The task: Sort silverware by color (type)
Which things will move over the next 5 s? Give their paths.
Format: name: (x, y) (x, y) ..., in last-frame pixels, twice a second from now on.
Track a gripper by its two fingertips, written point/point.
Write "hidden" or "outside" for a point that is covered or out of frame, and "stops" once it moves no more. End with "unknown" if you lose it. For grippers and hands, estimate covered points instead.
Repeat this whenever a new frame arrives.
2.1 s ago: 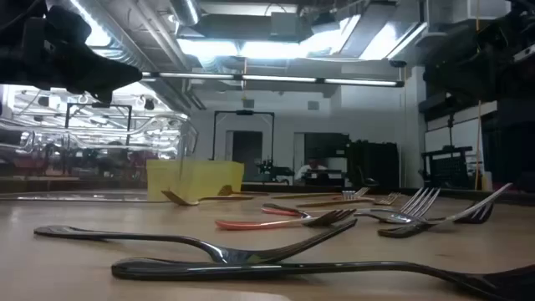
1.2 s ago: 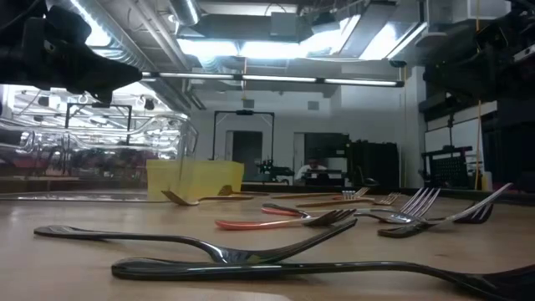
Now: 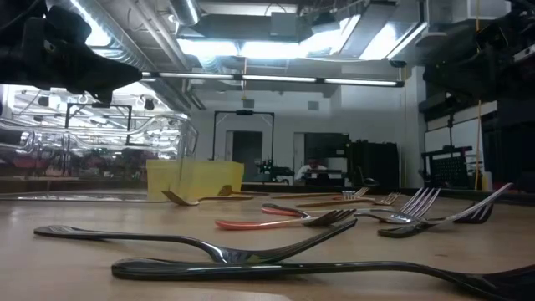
robot's right gripper: (426, 78)/(426, 78) (426, 77)/(424, 79) (434, 68)/(417, 87) (434, 66)/(417, 89) (434, 46)/(416, 75) (433, 17)/(416, 47) (386, 14)/(378, 36) (330, 80)/(331, 84) (285, 117)/(285, 117) (261, 151)/(261, 148) (241, 166)/(242, 162)

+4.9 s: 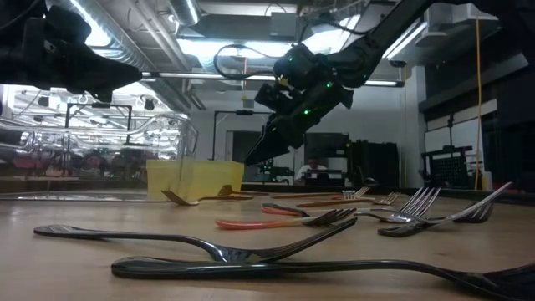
copper fork: (240, 191) (240, 191) (240, 191) (240, 191) (240, 192) (241, 192) (240, 193) (238, 194) (239, 193) (249, 183) (255, 161)
robot's right gripper: (243, 163)/(244, 160) (239, 186)/(240, 181) (228, 187)/(230, 183) (226, 185)/(228, 181) (223, 199)/(226, 194) (224, 200)/(226, 197) (224, 200)/(225, 198) (225, 198)/(225, 197) (226, 197)/(226, 197) (235, 184)/(235, 184) (236, 149)/(236, 149)

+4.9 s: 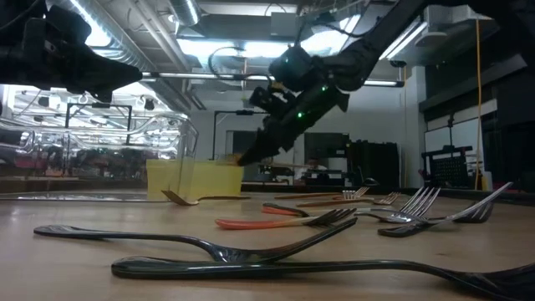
copper fork: (258, 163) (244, 154) (230, 145) (217, 135) (217, 144) (218, 152) (217, 163) (211, 177) hidden hidden hidden
robot's right gripper: (239, 161)/(239, 161) (216, 100)/(216, 100) (195, 107)/(195, 107) (189, 128)/(189, 128) (189, 135)/(189, 135) (190, 154)/(190, 154) (190, 158)/(190, 158) (189, 159)/(191, 158) (188, 159)/(190, 158) (196, 140)/(198, 139) (217, 112)/(218, 112)

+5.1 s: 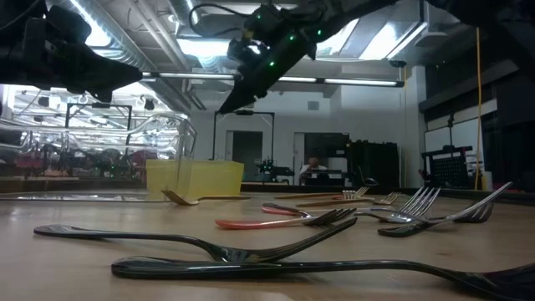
gold fork: (204, 199) (204, 199) (204, 199) (204, 199) (204, 199) (205, 199) (206, 199) (209, 199) (222, 199) (228, 198) (231, 198)
robot's right gripper: (220, 110)/(221, 110) (241, 115)/(239, 115) (225, 127)/(222, 126) (222, 157)/(220, 155) (216, 181)/(214, 179) (215, 194)/(213, 192) (224, 200)/(221, 198) (229, 204)/(227, 202) (247, 213)/(245, 212) (250, 215)/(249, 215) (249, 214)/(249, 214)

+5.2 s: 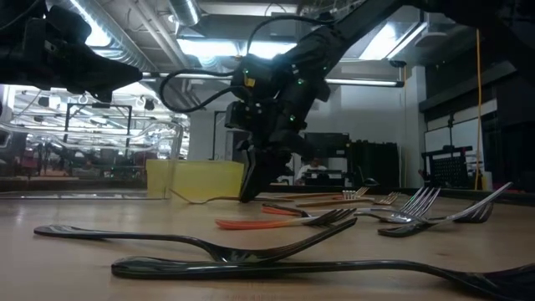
gold fork: (232, 198) (245, 175) (253, 143) (243, 129) (233, 114) (221, 118) (212, 145) (211, 156) hidden hidden hidden
robot's right gripper: (248, 206)/(248, 206) (265, 174)/(265, 174) (268, 140)/(268, 140) (265, 128)/(265, 128) (237, 114)/(237, 114) (221, 115)/(221, 115) (210, 152)/(210, 152) (210, 155)/(210, 155) (211, 156)/(211, 154) (211, 156)/(211, 154) (216, 141)/(216, 140)

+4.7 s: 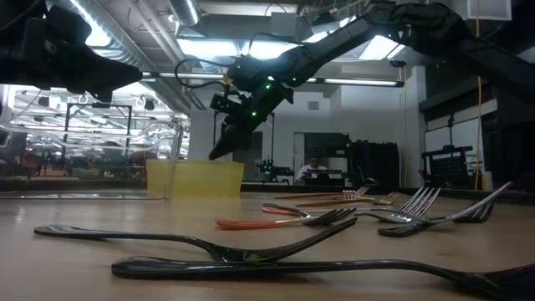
robot's right gripper: (211, 156)/(211, 155) (229, 121)/(229, 120) (269, 85)/(268, 85) (312, 85)/(310, 87) (327, 72)/(325, 73) (377, 83)/(374, 84) (363, 138)/(359, 137) (347, 156)/(345, 154) (343, 172)/(340, 171) (346, 189)/(343, 187) (349, 193)/(345, 191)

